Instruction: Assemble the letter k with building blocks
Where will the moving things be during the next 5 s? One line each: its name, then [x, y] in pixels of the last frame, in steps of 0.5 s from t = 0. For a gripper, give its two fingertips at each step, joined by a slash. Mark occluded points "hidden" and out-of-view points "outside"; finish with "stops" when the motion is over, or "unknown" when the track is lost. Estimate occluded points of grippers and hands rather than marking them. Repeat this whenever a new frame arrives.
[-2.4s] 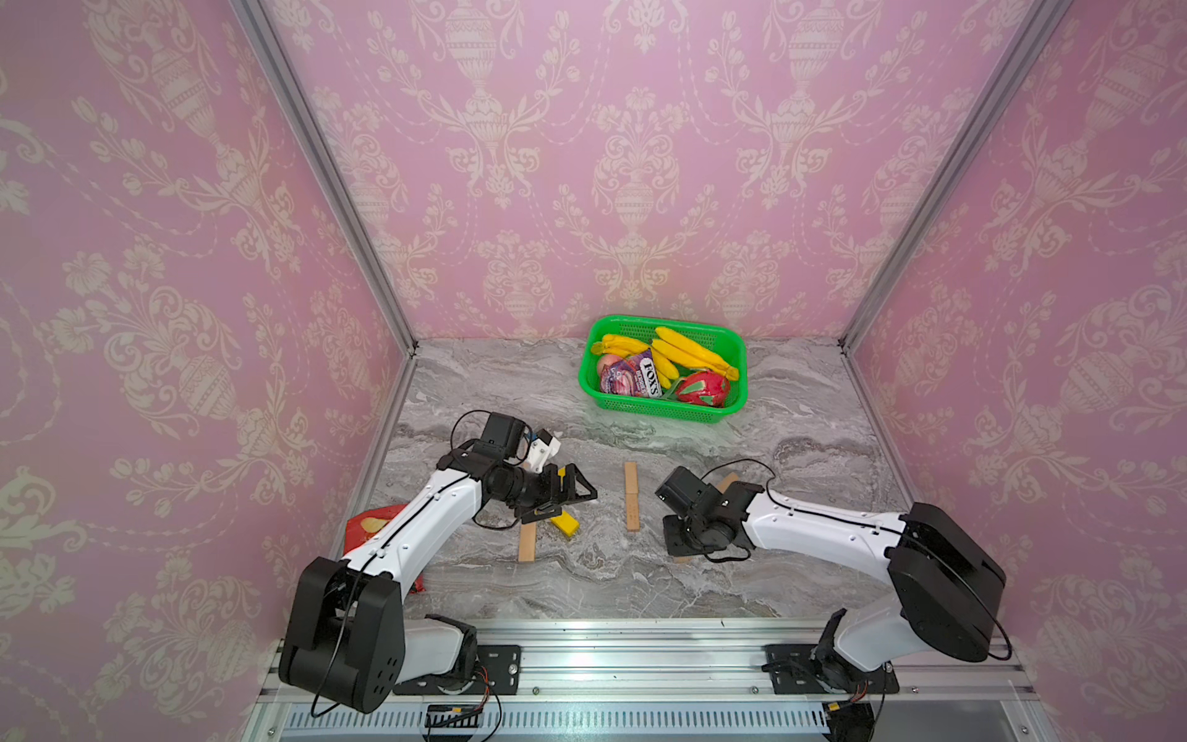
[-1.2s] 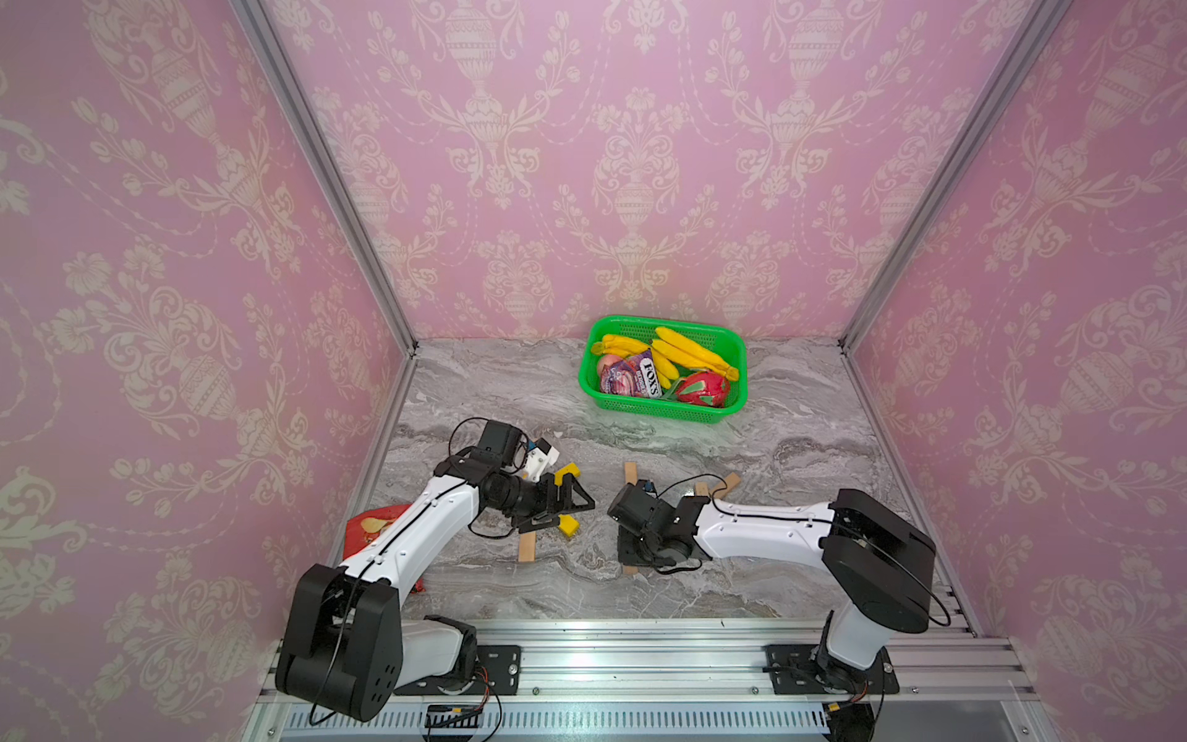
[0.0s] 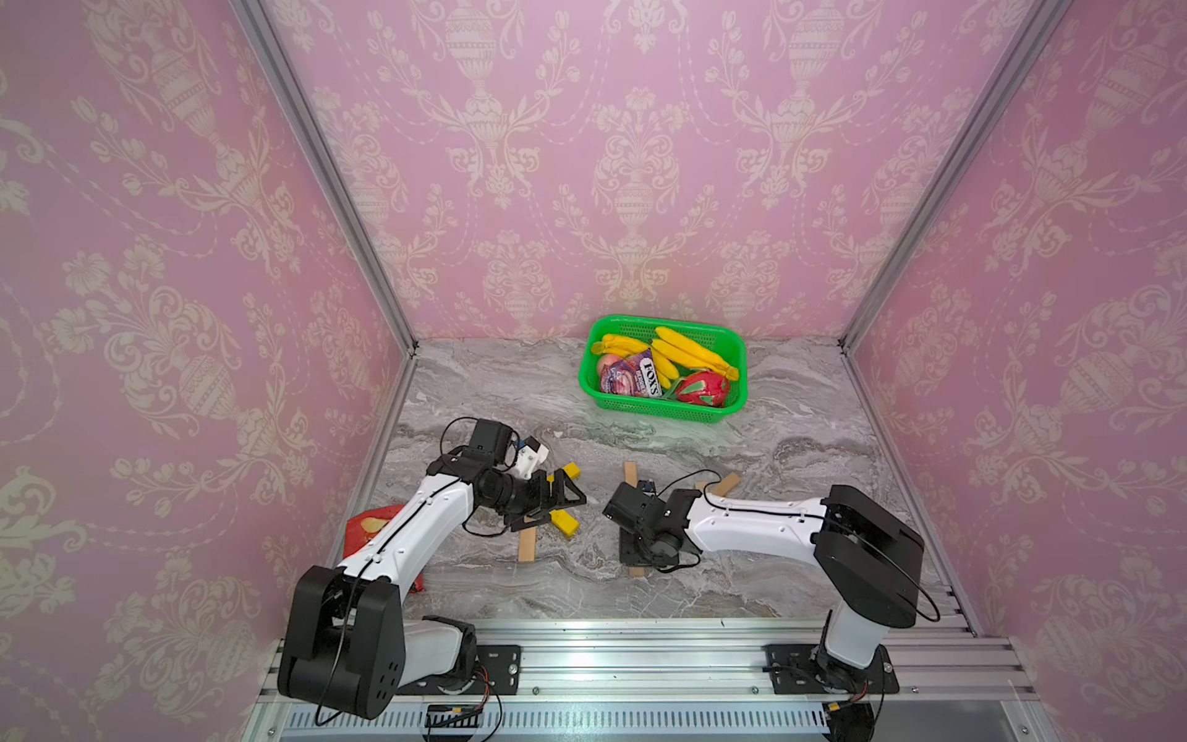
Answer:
robot's right gripper: [629, 555]/[642, 555] [628, 553]/[641, 554] [628, 552]/[641, 552] [627, 550]/[644, 550] [625, 547]/[639, 547] [626, 547]/[639, 547] [628, 547]/[641, 548] [627, 547]/[643, 548] [623, 545]/[649, 546] [622, 544]/[649, 543] [603, 528]/[649, 520]

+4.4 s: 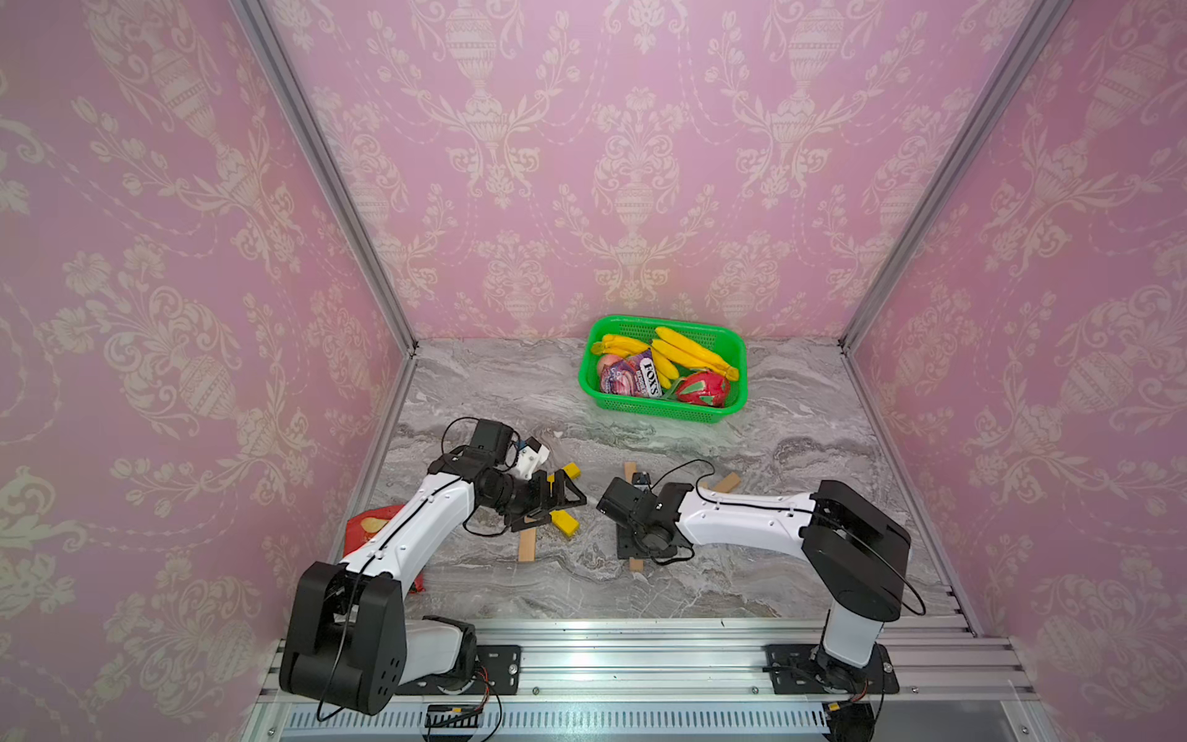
robot's left gripper: [552, 519]/[585, 502] [552, 507]/[584, 495] [564, 483]/[601, 481] [603, 467]/[641, 477] [645, 455]/[682, 480] [652, 467]/[688, 485] [682, 476]/[715, 483] [684, 490]/[713, 494] [686, 494]/[713, 498] stops
robot's right gripper: [623, 545]/[650, 544] [604, 529]/[649, 523] [630, 504]/[672, 499] [685, 489]/[727, 493] [729, 485]/[771, 501] [749, 501]/[790, 527] stops

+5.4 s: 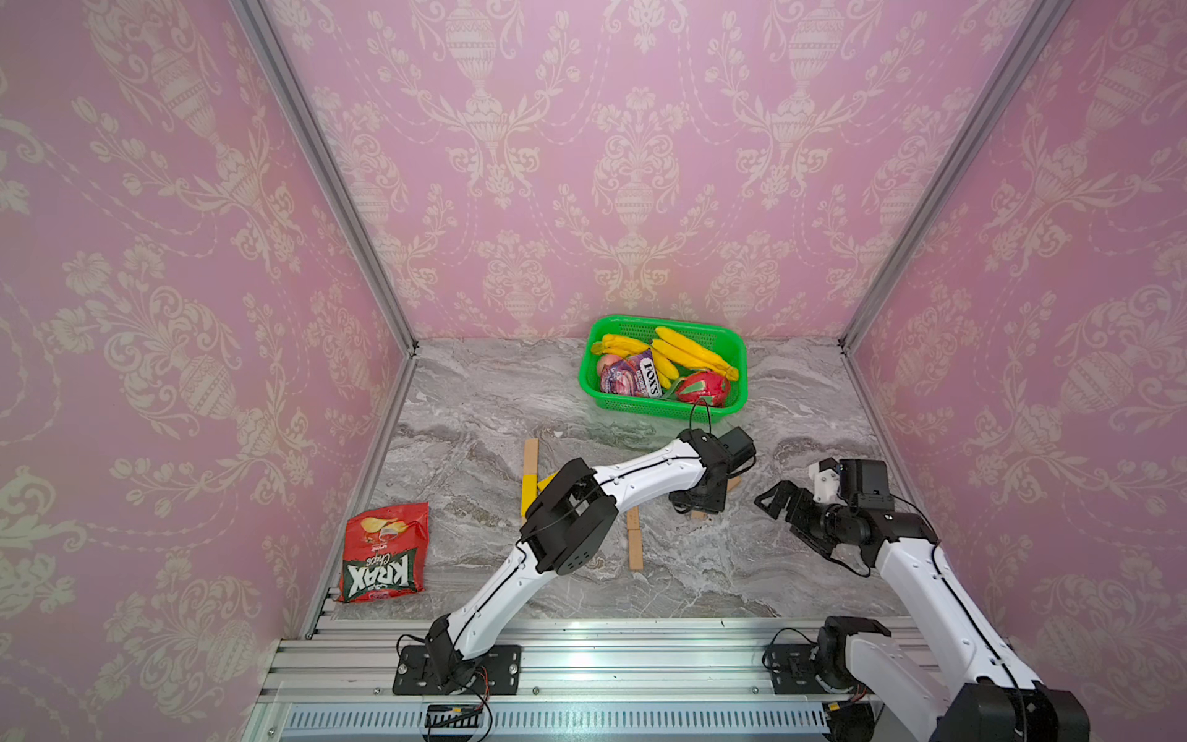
robot's left gripper: [686, 502]/[705, 505] [685, 501]/[697, 504] [683, 505]/[694, 511] [669, 495]/[679, 502] [663, 499]/[672, 506] [661, 497]/[670, 505] [656, 497]/[665, 506] stops
robot's right gripper: [756, 500]/[790, 527] [756, 500]/[790, 527] [751, 498]/[783, 523] [733, 503]/[765, 525] [727, 508]/[758, 531] [725, 508]/[756, 530] [715, 509]/[745, 529] stops

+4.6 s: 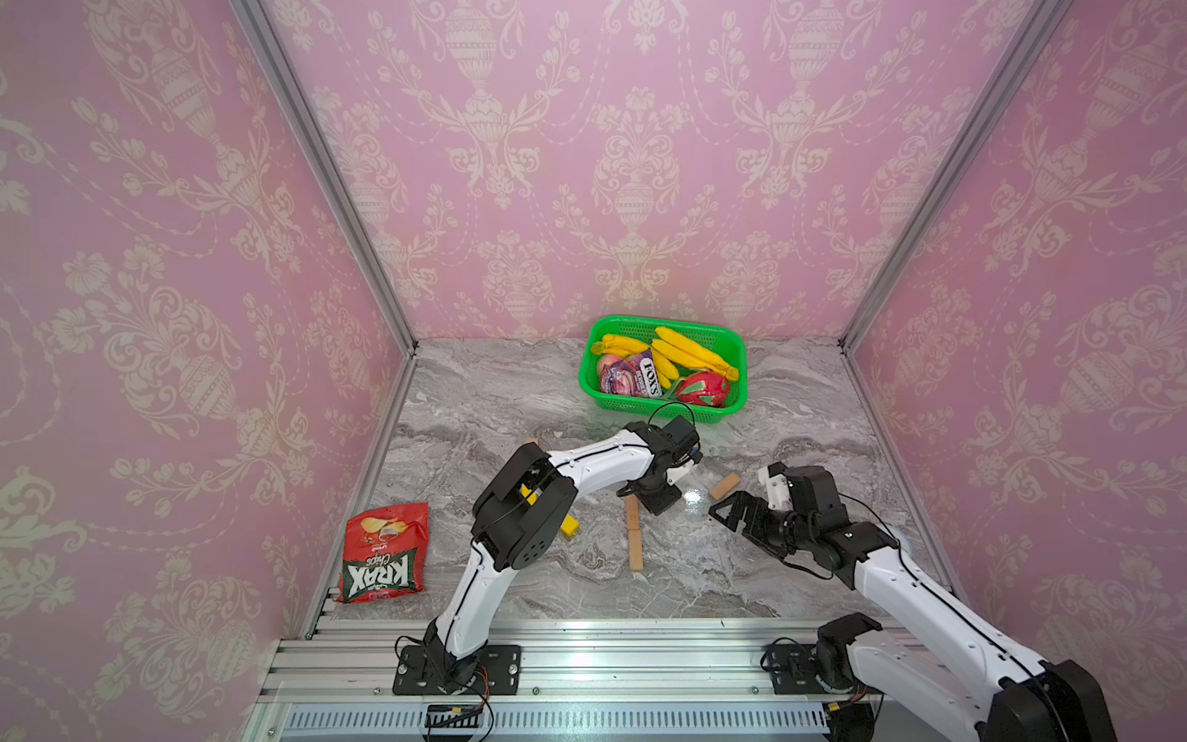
robot's left gripper: [651, 498]/[658, 506] [651, 497]/[658, 506] [650, 497]/[658, 505] [650, 497]/[658, 505] [650, 497]/[658, 505] [650, 496]/[657, 505] [649, 495]/[658, 506] [647, 493]/[660, 509] [662, 472]/[675, 487] [635, 455]/[662, 476] [617, 459]/[651, 480]
robot's right gripper: [710, 511]/[742, 531] [710, 511]/[742, 531] [710, 511]/[741, 532] [708, 513]/[740, 533] [706, 513]/[738, 533] [704, 512]/[736, 531] [703, 512]/[736, 531] [702, 510]/[734, 529] [703, 509]/[735, 527] [708, 493]/[745, 514] [708, 472]/[741, 492]

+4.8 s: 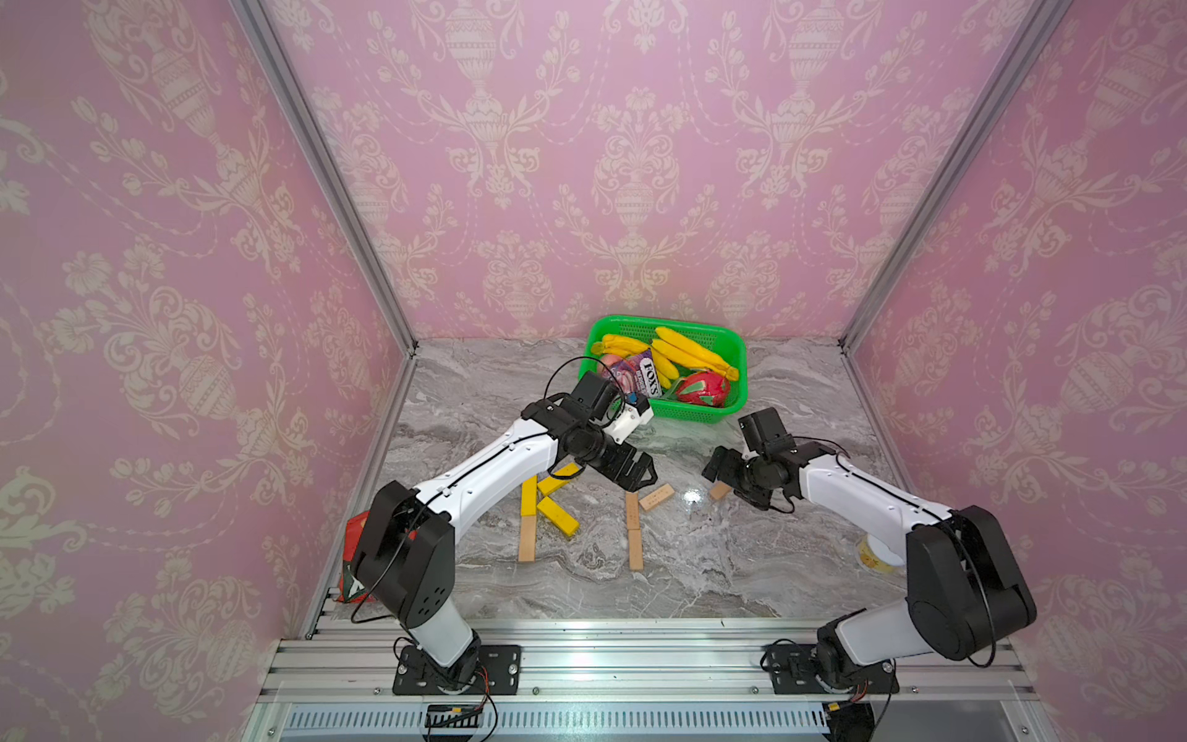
robot's left gripper: [621, 459]/[655, 480] [606, 455]/[641, 474] [606, 456]/[640, 473] [606, 458]/[640, 474] [606, 458]/[640, 474] [609, 460]/[642, 475] [609, 460]/[642, 475] [607, 464]/[641, 479] [597, 488]/[633, 496] [577, 477]/[615, 475] [570, 494]/[608, 486]
robot's right gripper: [704, 472]/[739, 493] [714, 473]/[742, 491] [712, 475]/[737, 492] [713, 481]/[734, 495] [713, 480]/[731, 492] [718, 485]/[731, 494] [720, 487]/[731, 494] [721, 499]/[733, 502] [708, 494]/[720, 493] [691, 506]/[702, 501] [674, 525]/[683, 517]

